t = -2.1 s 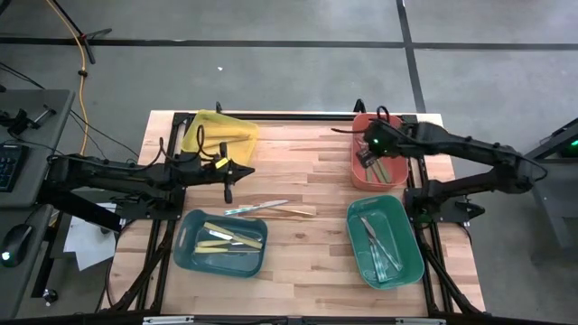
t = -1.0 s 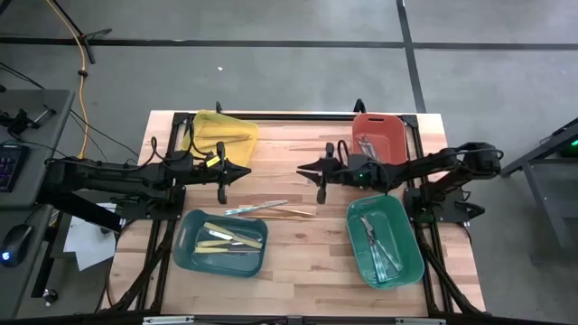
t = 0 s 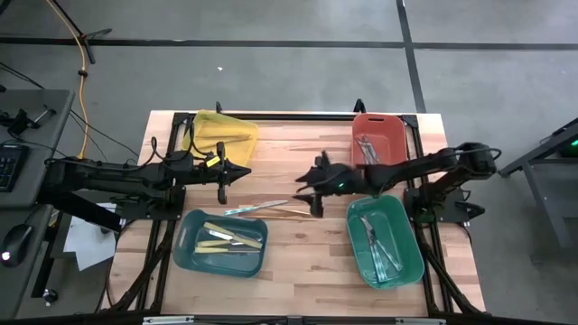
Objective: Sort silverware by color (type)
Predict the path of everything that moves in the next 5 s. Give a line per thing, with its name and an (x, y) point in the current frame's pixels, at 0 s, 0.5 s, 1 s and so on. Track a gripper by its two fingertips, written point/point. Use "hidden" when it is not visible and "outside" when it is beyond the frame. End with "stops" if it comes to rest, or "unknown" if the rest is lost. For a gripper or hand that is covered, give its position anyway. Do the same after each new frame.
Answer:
robot's right gripper: (293, 195)/(295, 181) (288, 214)/(288, 200) (288, 215)/(289, 202) (288, 215)/(290, 203) (288, 212)/(289, 207) (288, 212)/(288, 207) (286, 210)/(287, 205) (286, 212)/(287, 207) (287, 211)/(288, 206) (288, 213)/(289, 208) (291, 212)/(292, 208)

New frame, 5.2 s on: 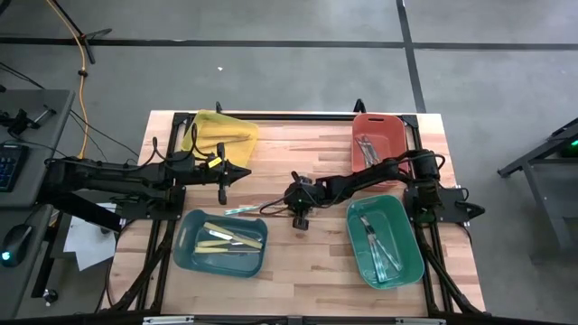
wooden knife: (291, 210) (292, 209) (305, 198) (307, 193) (306, 191) (306, 191) (306, 191) (306, 191) (304, 191) (299, 182) (285, 161)
robot's right gripper: (292, 210)/(292, 209) (293, 210)/(293, 210) (303, 204)/(303, 204) (309, 200)/(309, 200) (301, 190)/(301, 190) (311, 199)/(315, 191) (314, 200)/(319, 193) (316, 201)/(319, 197) (318, 198)/(318, 198) (319, 191)/(319, 191) (290, 172)/(290, 172)

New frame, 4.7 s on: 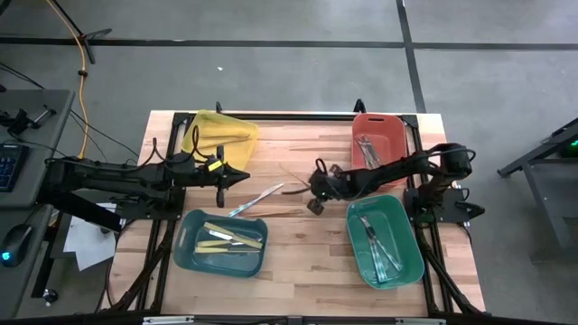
wooden knife: (297, 178) (276, 150) (273, 155) (267, 160) (260, 165) (253, 164) (245, 160) (236, 159) (229, 158) (228, 156) (223, 147)
robot's left gripper: (250, 176)/(250, 176) (250, 169)/(250, 169) (261, 163)/(263, 170) (265, 163)/(267, 174) (267, 168)/(268, 177) (267, 169)/(267, 169) (255, 162)/(255, 162) (234, 157)/(234, 158) stops
robot's right gripper: (314, 189)/(314, 189) (284, 163)/(284, 163) (281, 165)/(281, 165) (272, 175)/(272, 175) (269, 174)/(269, 174) (269, 175)/(269, 174) (279, 173)/(284, 162) (302, 168)/(308, 156) (307, 177)/(309, 164) stops

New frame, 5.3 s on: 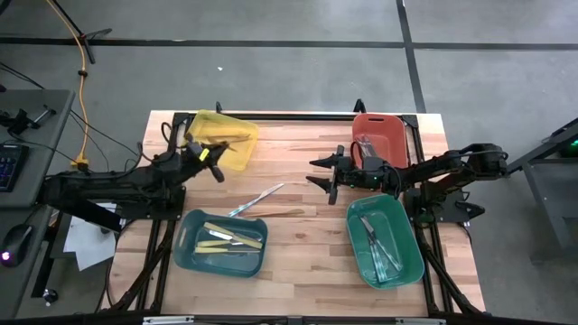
robot's left gripper: (228, 143)/(228, 144) (227, 137)/(228, 137) (223, 133)/(224, 133) (222, 133)/(223, 133) (221, 133)/(222, 134) (220, 134)/(221, 135) (218, 136)/(223, 138) (219, 134)/(224, 136) (240, 147)/(241, 151) (246, 179)/(246, 179) (244, 202)/(244, 202)
robot's right gripper: (306, 176)/(309, 163) (307, 172)/(311, 160) (307, 175)/(311, 163) (307, 175)/(311, 164) (307, 175)/(311, 164) (307, 175)/(311, 164) (307, 175)/(311, 164) (307, 175)/(311, 163) (307, 174)/(311, 163) (308, 166)/(314, 155) (308, 164)/(313, 153)

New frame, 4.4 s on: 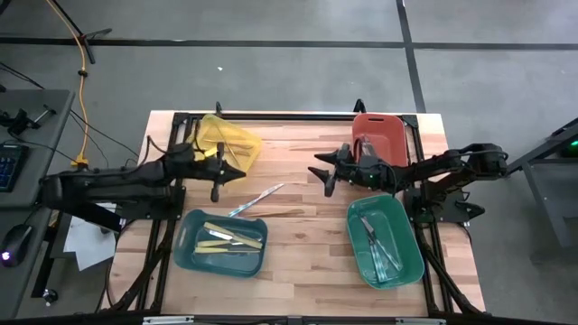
robot's left gripper: (246, 175)/(246, 175) (244, 200)/(244, 200) (243, 212)/(243, 212) (241, 191)/(241, 191) (238, 171)/(238, 171) (255, 183)/(255, 183) (262, 185)/(263, 186) (254, 181)/(257, 189) (254, 184)/(257, 193) (256, 189)/(260, 197) (255, 193)/(259, 202)

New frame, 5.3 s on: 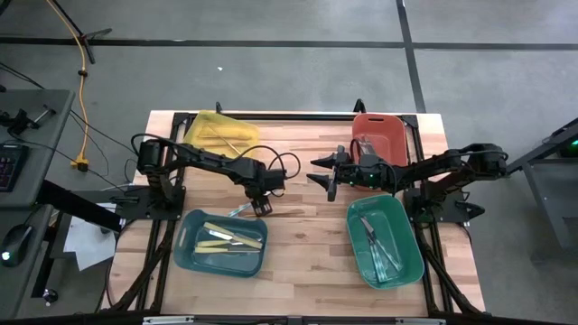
metal knife with light blue handle: (256, 200) (255, 186) (255, 173) (256, 155) (256, 157) (261, 158) (266, 161) (271, 165) (275, 166) (277, 164) (278, 162)
robot's left gripper: (254, 195)/(257, 203) (258, 195)/(258, 196) (261, 178)/(261, 178) (254, 156)/(254, 156) (256, 157)/(256, 157) (261, 158)/(261, 158) (274, 165)/(274, 165) (275, 168)/(275, 168) (275, 167)/(275, 167) (274, 164)/(274, 166) (258, 155)/(259, 163)
robot's right gripper: (307, 174)/(310, 163) (307, 174)/(310, 163) (307, 174)/(310, 163) (307, 174)/(310, 163) (307, 175)/(310, 163) (307, 176)/(309, 164) (289, 184)/(291, 171) (277, 184)/(278, 171) (274, 183)/(275, 179) (276, 182)/(276, 181) (294, 171)/(294, 170)

